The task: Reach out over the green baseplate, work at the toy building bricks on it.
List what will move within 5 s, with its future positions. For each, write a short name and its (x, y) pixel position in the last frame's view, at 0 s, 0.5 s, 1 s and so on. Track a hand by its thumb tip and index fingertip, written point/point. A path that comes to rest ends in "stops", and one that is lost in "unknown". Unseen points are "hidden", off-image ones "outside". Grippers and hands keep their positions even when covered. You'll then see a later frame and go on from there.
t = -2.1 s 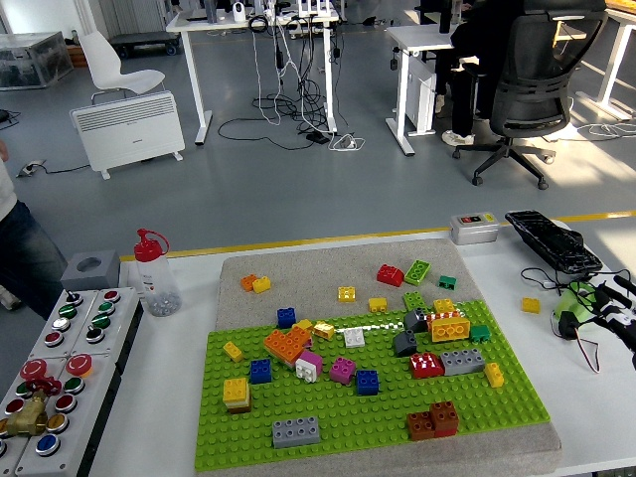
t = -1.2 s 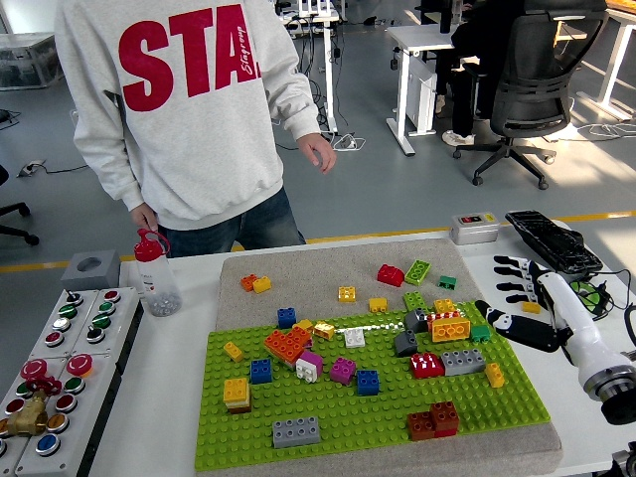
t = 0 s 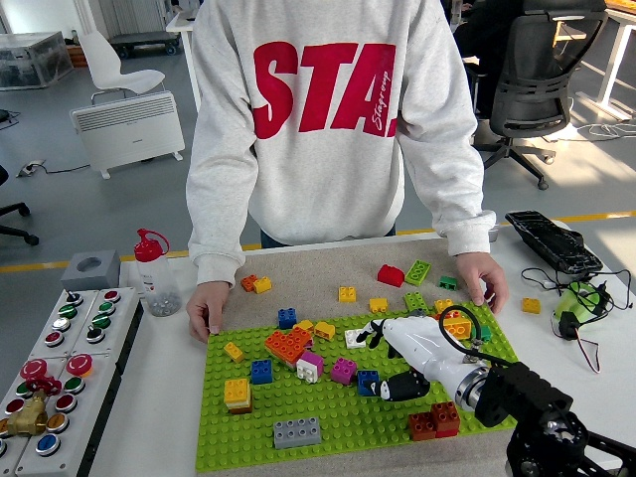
blue square brick: (369, 383) (373, 385) (373, 385) (373, 386) (373, 386) (373, 386) (373, 386) (372, 386) (370, 385) (373, 377) (395, 370)
white and black robot hand: (366, 385)/(357, 341) (362, 390)/(355, 350) (374, 398)/(369, 363) (374, 400)/(371, 367) (374, 397)/(370, 365) (372, 401)/(370, 370) (371, 402)/(369, 372) (370, 398)/(367, 372) (368, 398)/(366, 371) (370, 390)/(368, 364) (392, 383)/(388, 357)
human hand on the left: (215, 332)/(207, 342) (217, 334)/(209, 344) (257, 247)/(228, 269) (250, 268)/(226, 276) stops
human hand on the right: (479, 303)/(494, 311) (483, 301)/(495, 313) (404, 268)/(437, 289) (402, 270)/(417, 287) (401, 269)/(433, 290) (404, 274)/(434, 299) stops

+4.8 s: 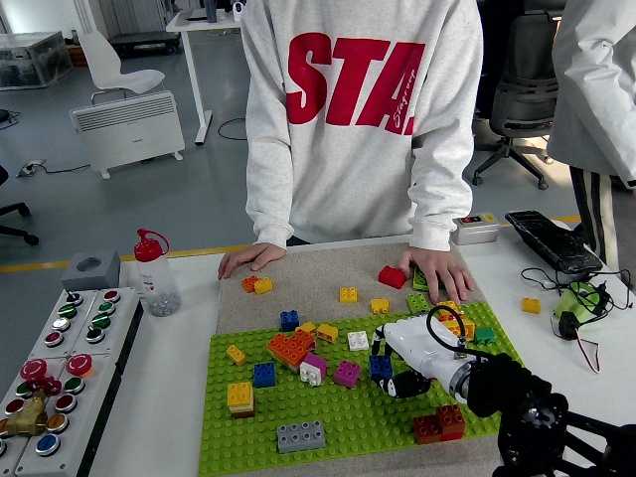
blue square brick: (381, 368) (416, 374) (425, 392) (418, 408) (417, 417) (422, 418) (427, 417) (429, 419) (430, 420) stops
white and black robot hand: (378, 380)/(374, 355) (414, 387)/(409, 360) (424, 407)/(417, 378) (418, 424)/(409, 395) (416, 432)/(408, 403) (420, 433)/(413, 404) (427, 432)/(418, 403) (429, 433)/(420, 405) (430, 434)/(421, 406) stops
human hand on the left: (252, 268)/(226, 276) (252, 268)/(226, 276) (252, 268)/(226, 276) (252, 268)/(226, 276) (252, 268)/(226, 276) (252, 268)/(226, 276) (253, 269)/(226, 276) (253, 269)/(227, 276) (239, 271)/(220, 295) (256, 309)/(237, 341) (256, 307)/(237, 341)
human hand on the right: (406, 275)/(435, 302) (406, 275)/(435, 302) (406, 275)/(435, 302) (406, 275)/(435, 302) (406, 275)/(435, 302) (406, 275)/(435, 302) (406, 275)/(435, 302) (406, 275)/(435, 302) (408, 276)/(441, 302) (413, 280)/(459, 303) (413, 281)/(461, 304)

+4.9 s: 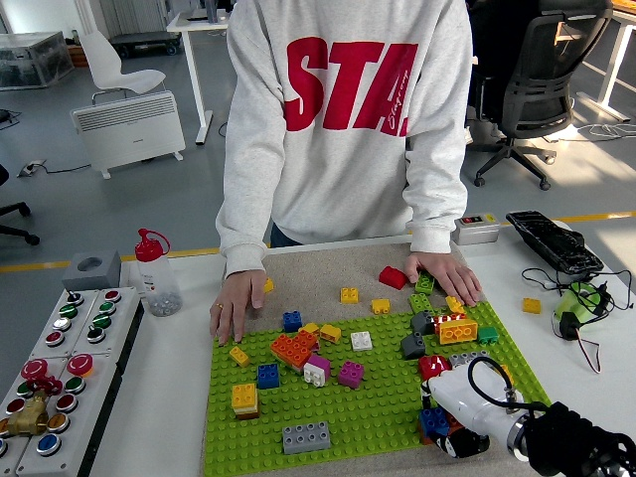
white and black robot hand: (433, 436)/(426, 408) (434, 438)/(425, 403) (434, 440)/(422, 396) (429, 436)/(416, 388) (426, 422)/(417, 397) (432, 424)/(420, 411) (434, 428)/(421, 422) stops

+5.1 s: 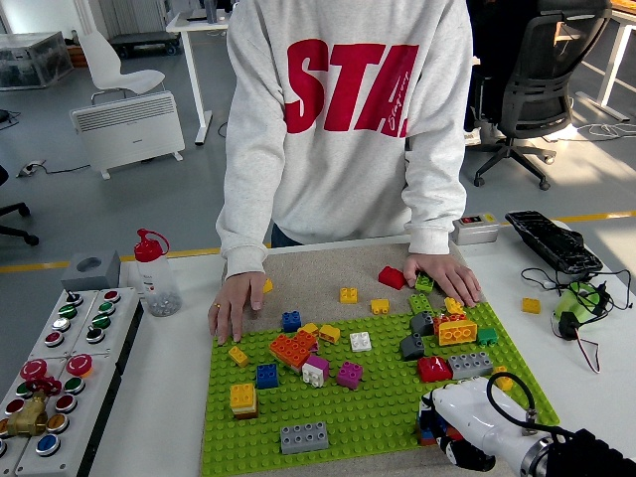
small orange brick: hidden hidden hidden (257, 285) (273, 291) (283, 299) hidden (281, 303) stops
small yellow brick: (264, 285) (264, 285) (264, 285) (266, 288) (286, 290) (304, 300) hidden hidden (304, 300) stops
white and black robot hand: (433, 428)/(420, 426) (441, 423)/(427, 416) (438, 424)/(426, 418) (436, 407)/(425, 406) (423, 379)/(409, 361) (381, 362)/(375, 323) (348, 381)/(350, 342) (341, 381)/(346, 343) (350, 385)/(357, 345) (350, 389)/(355, 349) (350, 391)/(355, 354)
human hand on the left: (256, 308)/(237, 340) (256, 308)/(237, 340) (256, 308)/(237, 340) (220, 288)/(223, 318) (273, 295)/(264, 303) (293, 306)/(279, 307) (328, 328)/(319, 350) (343, 379)/(327, 385) (323, 320)/(313, 322) (273, 267)/(254, 280) (273, 265)/(255, 280)

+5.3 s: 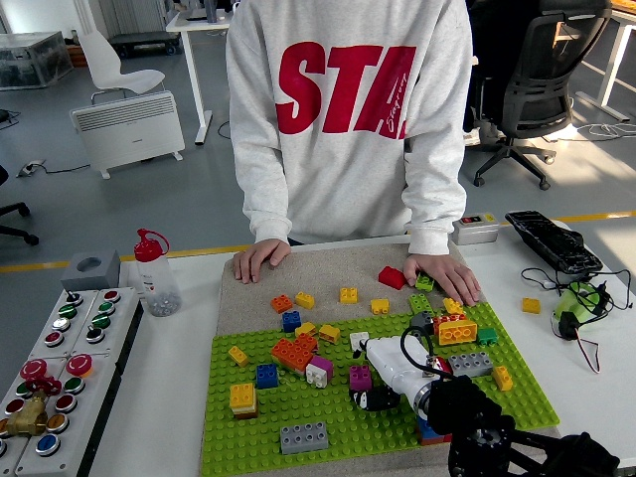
magenta square brick: (360, 378) (360, 378) (359, 377) (358, 372) (374, 354) (421, 350) (464, 372) (468, 397) (464, 407) (461, 410) (458, 411)
white and black robot hand: (351, 393)/(355, 357) (353, 393)/(355, 362) (355, 392)/(357, 364) (354, 386)/(356, 360) (370, 366)/(371, 341) (417, 363)/(418, 335) (459, 386)/(458, 356) (463, 411)/(462, 379) (460, 421)/(459, 390) (457, 423)/(456, 393) (455, 424)/(453, 395)

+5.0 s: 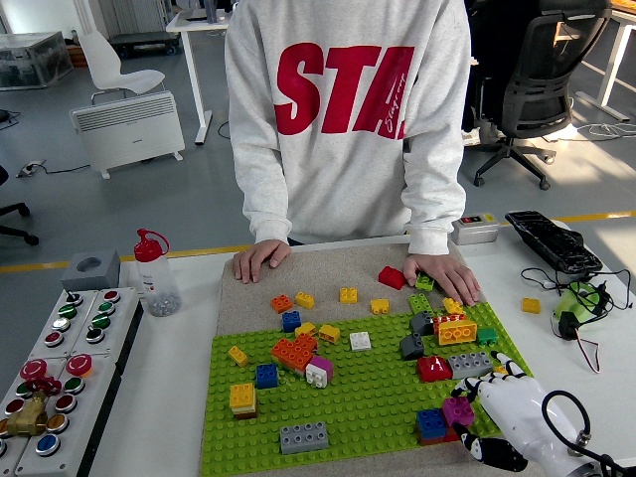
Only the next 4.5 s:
white and black robot hand: (455, 424)/(453, 395) (453, 426)/(451, 396) (453, 427)/(451, 397) (454, 427)/(452, 397) (455, 427)/(452, 397) (461, 434)/(452, 390) (461, 437)/(451, 378) (452, 433)/(450, 367) (448, 415)/(443, 376) (451, 406)/(439, 393)
human hand on the left: (273, 265)/(255, 280) (273, 265)/(255, 280) (274, 266)/(256, 280) (249, 225)/(244, 242) (138, 161)/(149, 181) outside outside outside outside outside
human hand on the right: (411, 283)/(461, 305) (411, 283)/(461, 305) (411, 283)/(460, 303) (410, 274)/(457, 294) (348, 232)/(391, 242) (205, 222)/(236, 226) outside outside outside outside

